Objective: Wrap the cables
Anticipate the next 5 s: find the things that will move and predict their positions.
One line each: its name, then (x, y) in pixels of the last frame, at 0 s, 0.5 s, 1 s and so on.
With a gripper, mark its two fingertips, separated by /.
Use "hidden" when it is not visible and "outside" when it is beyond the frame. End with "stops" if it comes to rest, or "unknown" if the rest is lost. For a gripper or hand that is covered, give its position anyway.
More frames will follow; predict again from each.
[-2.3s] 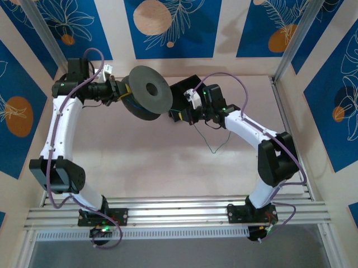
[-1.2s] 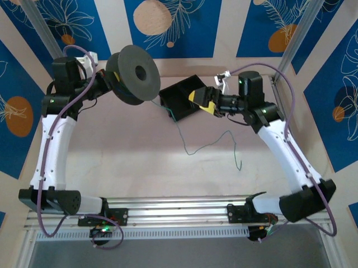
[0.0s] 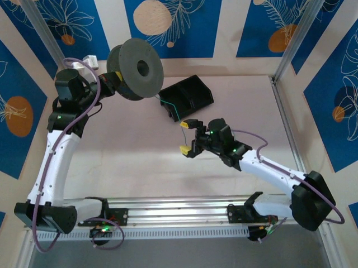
dark grey spool: (135, 69) (136, 74) (140, 77) (150, 90) (162, 107) (178, 125) (185, 127) (184, 123) (176, 113) (166, 106) (156, 99)
green cable: (187, 137) (187, 134) (195, 126) (215, 113) (226, 101) (237, 95) (223, 77) (214, 63) (202, 62) (191, 74) (180, 88)
robot's left gripper: (119, 75)/(120, 74) (120, 80)/(121, 80) (122, 81)/(122, 81) (134, 93)/(134, 93) (145, 105)/(146, 105) (164, 120)/(165, 120) (174, 121)/(174, 122) (173, 116)/(173, 116) (165, 109)/(166, 109) (153, 102)/(153, 101) (137, 94)/(138, 93)
robot's right gripper: (182, 125)/(181, 145) (183, 123)/(182, 140) (190, 127)/(189, 132) (215, 120)/(215, 121) (226, 103)/(226, 103) (231, 93)/(231, 94) (218, 77)/(218, 77) (195, 76)/(195, 76) (177, 80)/(177, 80) (161, 95)/(161, 95) (150, 119)/(150, 119)

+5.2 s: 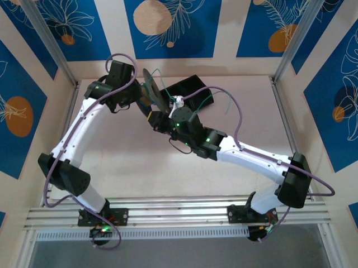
dark grey spool: (152, 96) (142, 86) (143, 86) (135, 84) (131, 82) (141, 101) (146, 114) (148, 118) (148, 118) (154, 129) (150, 130)
green cable: (175, 94) (172, 80) (164, 79) (168, 47) (167, 39) (184, 98) (192, 113) (195, 116) (194, 115) (193, 108) (183, 99)
robot's left gripper: (136, 94)/(137, 94) (127, 84)/(128, 84) (129, 87)/(130, 87) (124, 89)/(124, 89) (120, 86)/(120, 86) (126, 104)/(127, 104) (132, 115)/(133, 116) (132, 116)/(133, 116) (132, 116)/(133, 116) (139, 122)/(139, 123) (141, 129)/(142, 130)
robot's right gripper: (150, 114)/(153, 115) (147, 117)/(157, 118) (166, 121)/(181, 122) (177, 129)/(188, 131) (189, 124)/(193, 119) (200, 89)/(211, 91) (202, 92)/(213, 92) (209, 106)/(218, 105) (207, 113)/(210, 113) (208, 100)/(208, 100) (193, 73)/(193, 73)

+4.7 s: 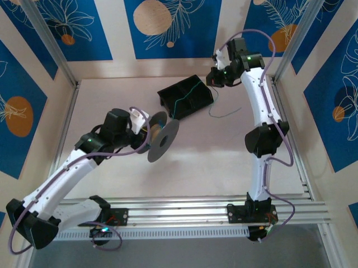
dark grey spool: (158, 136) (145, 126) (129, 106) (119, 89) (124, 78) (135, 83) (164, 112) (164, 124) (158, 118) (153, 109) (153, 87)
green cable: (194, 104) (177, 96) (160, 119) (150, 133) (157, 127) (173, 118) (189, 121) (193, 120) (162, 132) (139, 140) (149, 126)
robot's left gripper: (145, 131)/(146, 132) (136, 122)/(137, 122) (114, 104)/(115, 104) (102, 91)/(102, 90) (108, 81)/(108, 80) (118, 86)/(119, 86) (148, 106)/(149, 106) (152, 115)/(152, 115) (149, 110)/(150, 111) (143, 104)/(144, 104) (140, 82)/(141, 83)
robot's right gripper: (206, 84)/(206, 84) (180, 79)/(180, 79) (151, 121)/(152, 121) (154, 149)/(154, 149) (165, 141)/(165, 141) (186, 124)/(186, 124) (198, 116)/(198, 116) (199, 115)/(199, 115) (194, 113)/(195, 112) (186, 106)/(194, 104) (191, 121)/(197, 123)

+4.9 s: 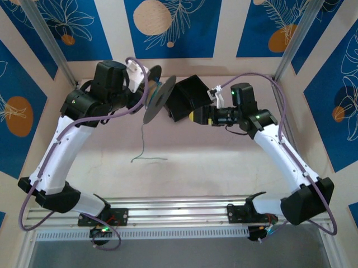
dark grey spool: (152, 94) (157, 60) (156, 54) (157, 56) (159, 67) (162, 87) (160, 99) (157, 107) (152, 106) (150, 108) (152, 109)
green cable: (145, 132) (164, 103) (167, 97) (167, 99) (176, 96) (185, 94) (175, 101) (164, 108) (155, 117) (152, 123) (154, 122)
robot's left gripper: (141, 89)/(141, 90) (141, 62)/(142, 62) (141, 56)/(142, 56) (142, 61)/(143, 61) (143, 62)/(144, 62) (149, 98)/(149, 98) (151, 109)/(152, 109) (145, 101)/(145, 102) (142, 102)/(143, 102) (141, 104)/(141, 104) (139, 107)/(140, 107)
robot's right gripper: (190, 117)/(198, 117) (179, 130)/(184, 138) (168, 131)/(177, 129) (170, 123)/(177, 121) (173, 123)/(173, 123) (214, 101)/(214, 101) (199, 88)/(199, 88) (165, 110)/(165, 110) (150, 119)/(150, 119) (145, 131)/(145, 131) (154, 135)/(154, 135)

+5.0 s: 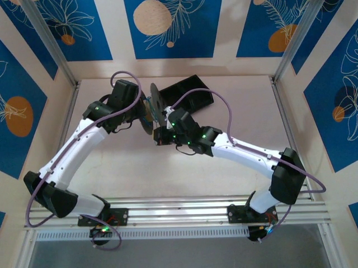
dark grey spool: (152, 109) (150, 107) (153, 100) (155, 96) (154, 94) (152, 93) (152, 91) stops
green cable: (154, 122) (152, 119) (151, 113) (152, 108) (154, 106) (156, 103) (158, 103) (161, 104) (164, 105) stops
robot's left gripper: (139, 107)/(140, 107) (137, 106)/(138, 106) (142, 101)/(143, 101) (143, 99)/(144, 99) (143, 97)/(143, 97) (139, 95)/(140, 95) (135, 96)/(136, 96) (139, 94)/(140, 94) stops
robot's right gripper: (154, 135)/(154, 135) (155, 131)/(155, 131) (151, 130)/(155, 130) (154, 123)/(164, 122) (168, 125)/(180, 120) (185, 122)/(191, 122) (188, 119)/(189, 126) (180, 121)/(181, 130) (181, 117)/(181, 125) (178, 118)/(178, 123) (178, 118)/(178, 119)

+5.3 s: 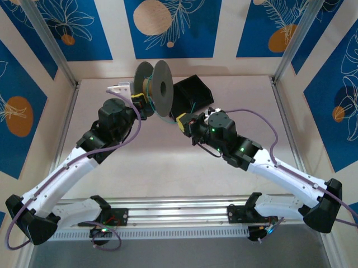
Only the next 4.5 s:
dark grey spool: (153, 89) (149, 77) (167, 92) (172, 107) (180, 119) (184, 130) (178, 133) (177, 133) (177, 132) (177, 122)
green cable: (164, 106) (172, 116) (189, 112) (194, 109) (184, 112) (175, 116) (169, 124) (168, 125) (167, 124) (166, 119)
robot's left gripper: (141, 94)/(142, 94) (133, 82)/(134, 81) (148, 91)/(149, 91) (156, 104)/(156, 104) (174, 117)/(175, 118) (174, 120)/(175, 120) (168, 124)/(168, 125) (167, 123)/(168, 123) (167, 122)/(168, 123) (167, 116)/(167, 116)
robot's right gripper: (178, 118)/(178, 118) (199, 137)/(199, 138) (221, 122)/(222, 122) (226, 100)/(226, 100) (214, 83)/(215, 83) (179, 99)/(179, 99) (167, 118)/(167, 117) (167, 117)/(167, 117) (166, 117)/(166, 117) (162, 121)/(163, 114)

